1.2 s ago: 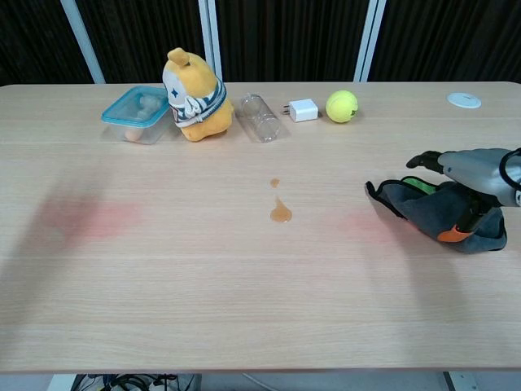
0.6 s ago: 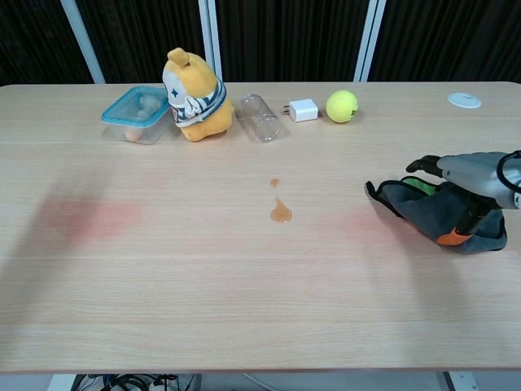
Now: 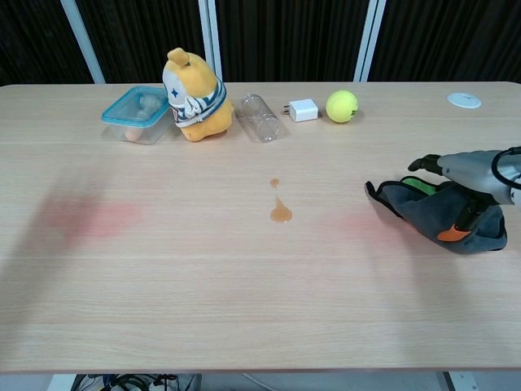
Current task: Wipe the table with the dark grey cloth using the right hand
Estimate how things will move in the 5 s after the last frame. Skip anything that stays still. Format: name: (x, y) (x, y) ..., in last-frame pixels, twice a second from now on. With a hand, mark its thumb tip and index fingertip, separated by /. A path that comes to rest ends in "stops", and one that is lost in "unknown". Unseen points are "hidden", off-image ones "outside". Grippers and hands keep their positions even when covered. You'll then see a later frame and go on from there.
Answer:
dark grey cloth: (444, 213) (449, 207) (431, 198) (353, 206) (306, 213) (319, 193) (336, 179) (291, 197) (236, 221) (266, 212) (316, 182)
right robot hand: (438, 238)/(408, 169) (437, 212)/(419, 171) (408, 185)/(401, 170) (330, 194)/(324, 177) (288, 201)/(282, 183) (308, 181)/(303, 163) (325, 168)/(319, 152) (277, 186)/(272, 169) (224, 210)/(220, 191) (262, 202)/(257, 184) (313, 172)/(309, 154)

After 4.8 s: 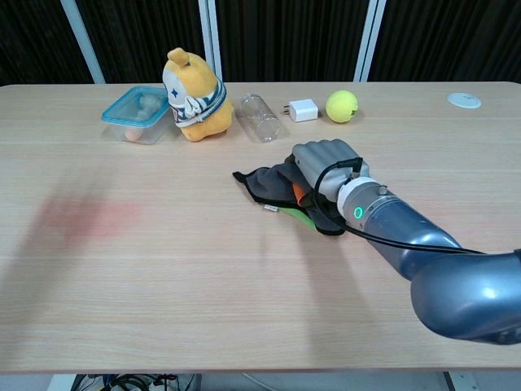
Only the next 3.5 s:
dark grey cloth: (296, 192) (345, 167) (311, 194) (259, 239) (296, 213) (351, 176) (410, 158) (439, 172)
right robot hand: (294, 183)/(289, 165) (343, 155)/(338, 138) (300, 187)/(296, 170) (252, 237)/(247, 217) (296, 209)/(292, 191) (348, 169)/(344, 152) (405, 143)/(402, 125) (473, 153)/(462, 95)

